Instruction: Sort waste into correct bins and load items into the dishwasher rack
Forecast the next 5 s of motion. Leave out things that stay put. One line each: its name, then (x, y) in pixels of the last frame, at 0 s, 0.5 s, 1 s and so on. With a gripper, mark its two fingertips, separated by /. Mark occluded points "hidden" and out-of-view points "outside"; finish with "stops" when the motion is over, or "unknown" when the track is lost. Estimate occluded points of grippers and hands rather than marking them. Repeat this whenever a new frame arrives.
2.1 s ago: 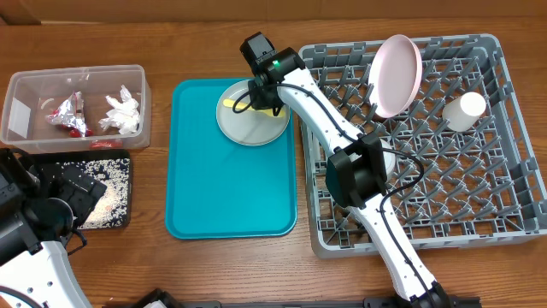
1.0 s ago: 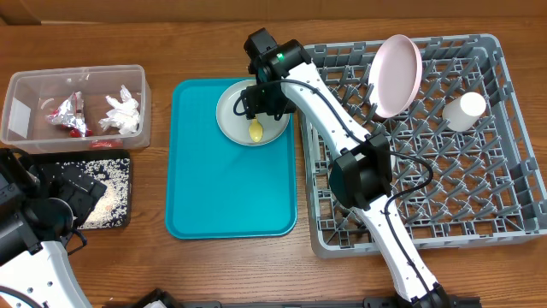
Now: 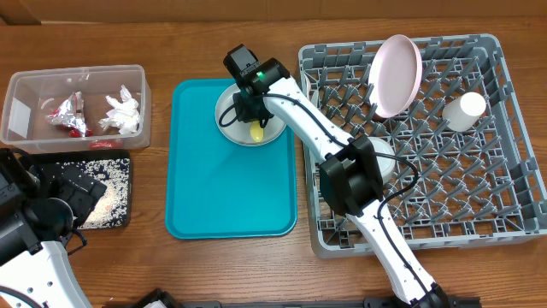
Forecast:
robot's right gripper: (251, 115)/(258, 114) (259, 116)/(259, 116) (252, 128)/(272, 124) (238, 116)/(259, 116) (228, 128)/(249, 131) (232, 126)/(255, 130) (231, 122)/(253, 126) (237, 127)/(252, 130) (252, 132)/(258, 133) (268, 126)/(269, 127) (328, 70)/(329, 70)

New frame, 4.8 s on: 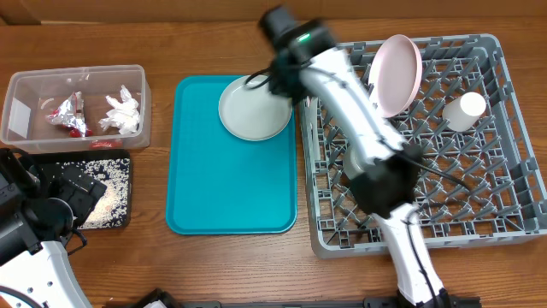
yellow plastic spoon: hidden (335, 75) (323, 89) (317, 98) (314, 105) (312, 99) stops
robot's right gripper: (292, 92)/(294, 92) (328, 84)/(329, 84) (321, 101)/(323, 101) (301, 106)/(338, 102) (259, 97)/(293, 87) (224, 137)/(247, 121) (237, 137)/(263, 127) (241, 130)/(279, 140) (256, 130)/(282, 149) (265, 122)/(287, 143) (261, 124)/(284, 144)

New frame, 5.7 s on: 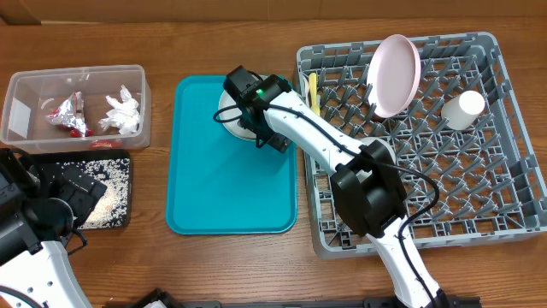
grey plate: (256, 108) (256, 108) (256, 108) (254, 109) (237, 127) (238, 128) (297, 94) (367, 54) (403, 40) (385, 57) (370, 64)
robot's right gripper: (258, 125)/(285, 142) (246, 133)/(271, 147) (241, 134)/(265, 149) (242, 136)/(264, 151) (259, 152)/(262, 154) (274, 139)/(274, 139) (330, 83)/(331, 83) (451, 45)/(451, 45) (452, 45)/(453, 45) (440, 56)/(440, 56) (421, 62)/(421, 62)

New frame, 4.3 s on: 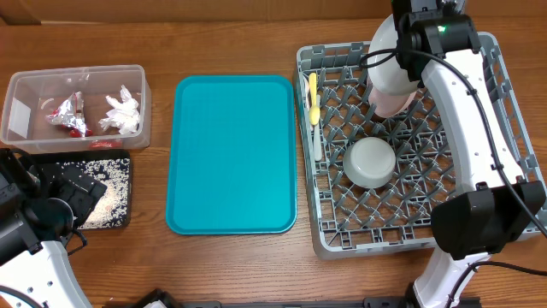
grey plate: (394, 55) (371, 60) (370, 71) (370, 76) stops
robot's right gripper: (445, 57)/(446, 57) (421, 56)/(421, 56) (411, 68)/(411, 68) (375, 72)/(417, 66) (375, 74)/(420, 72) (441, 61)/(499, 88) (475, 139)/(531, 178) (459, 187)/(504, 228) (455, 187)/(499, 229) (450, 180)/(494, 215) (393, 167)/(432, 174)

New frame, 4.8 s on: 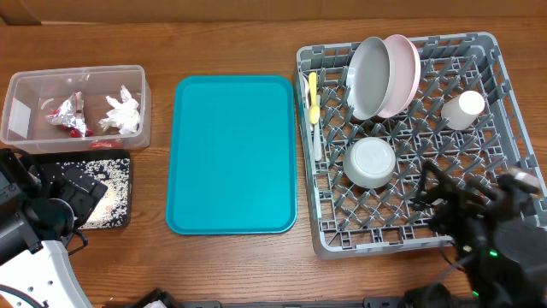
robot's left gripper: (65, 234)/(94, 188) (65, 235)/(94, 188) (65, 235)/(94, 188) (65, 235)/(94, 188) (65, 235)/(94, 188) (65, 235)/(94, 188) (65, 235)/(94, 188) (72, 206)/(106, 165) (129, 162)/(174, 149) (156, 166)/(200, 171) (151, 180)/(195, 182)
robot's right gripper: (419, 163)/(462, 178) (376, 179)/(413, 177) (379, 181)/(421, 173) (387, 179)/(431, 173) (397, 176)/(442, 174) stops

